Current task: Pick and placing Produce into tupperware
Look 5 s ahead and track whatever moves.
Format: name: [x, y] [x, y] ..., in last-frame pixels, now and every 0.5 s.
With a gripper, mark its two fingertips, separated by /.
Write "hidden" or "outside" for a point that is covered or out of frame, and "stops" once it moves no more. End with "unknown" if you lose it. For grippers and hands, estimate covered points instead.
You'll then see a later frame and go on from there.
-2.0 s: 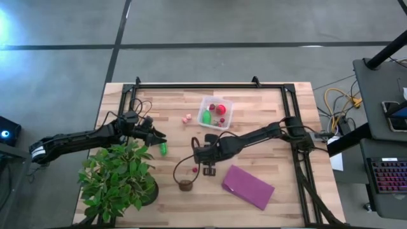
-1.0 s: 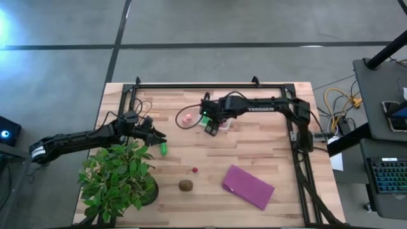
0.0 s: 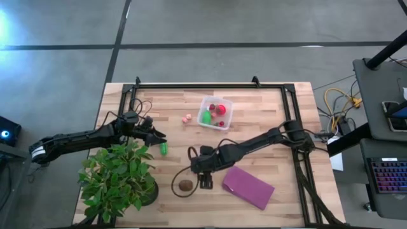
robot's right gripper: [198, 175]/[198, 166] [194, 176]/[195, 167] [193, 172]/[194, 165] [193, 171]/[194, 166] [191, 163]/[192, 160] [209, 119]/[211, 116] [214, 116]/[219, 112] [198, 147]/[200, 137] [202, 167]/[206, 156] [193, 157]/[196, 147] [192, 128]/[194, 121]

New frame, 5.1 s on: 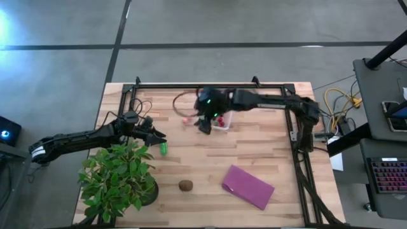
robot's left gripper: [166, 137]/[167, 141] [166, 136]/[167, 141] [169, 130]/[168, 133] [174, 118]/[170, 124] [185, 120]/[182, 127] [161, 123]/[169, 124] [149, 126]/[160, 123] [151, 125]/[162, 123] [148, 129]/[160, 129] [157, 138]/[169, 134] [156, 144]/[168, 141]
robot's right gripper: [195, 124]/[197, 116] [227, 108]/[230, 99] [244, 107]/[248, 102] [243, 125]/[242, 116] [254, 124]/[253, 116] [254, 124]/[255, 118] [254, 124]/[255, 117] [254, 131]/[253, 124] [253, 133]/[252, 128] [252, 136]/[251, 131] [251, 136]/[251, 131]

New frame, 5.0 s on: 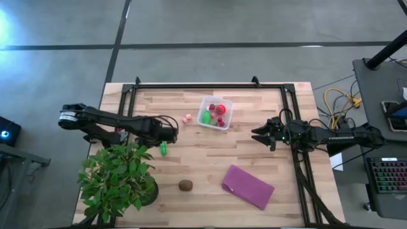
robot's left gripper: [156, 144]/[168, 141] [156, 147]/[167, 145] [158, 150]/[169, 148] [160, 148]/[171, 146] [160, 148]/[172, 147] [159, 150]/[170, 149] [157, 150]/[167, 148] [158, 149]/[167, 148] [161, 148]/[168, 147] [168, 145]/[173, 144] [201, 110]/[206, 110]

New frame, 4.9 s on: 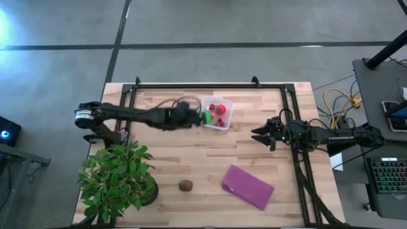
robot's left gripper: [197, 118]/[202, 117] [215, 109]/[220, 109] [209, 110]/[217, 114] [188, 132]/[193, 140] [186, 168]/[186, 179] [188, 178]/[188, 190] [183, 177]/[183, 189] [186, 179]/[186, 190] [185, 180]/[187, 190] [190, 183]/[188, 194] [189, 183]/[184, 193]

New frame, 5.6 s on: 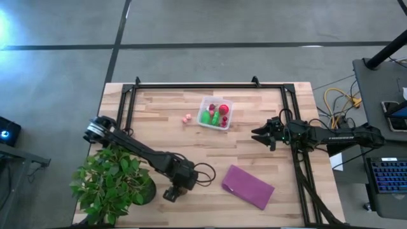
brown kiwi: [184, 188] hidden hidden hidden hidden [213, 107] [218, 116] [220, 118] stops
robot's left gripper: [188, 184]/[182, 194] [186, 183]/[181, 193] [185, 182]/[180, 192] [188, 175]/[184, 185] [203, 130]/[204, 140] [210, 102]/[215, 107] [205, 107]/[209, 118] [189, 111]/[191, 123] [187, 113]/[190, 124] [187, 111]/[190, 119] [187, 113]/[189, 120]

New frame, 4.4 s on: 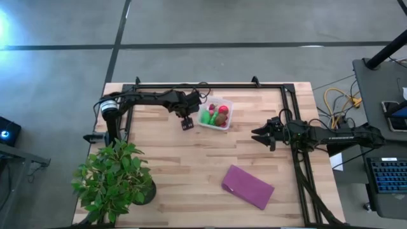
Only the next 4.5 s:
robot's left gripper: [186, 111]/[189, 120] [187, 113]/[189, 120] [189, 114]/[191, 120] [190, 115]/[191, 118] [197, 102]/[199, 105] [210, 107]/[213, 113] [185, 115]/[187, 124] stops

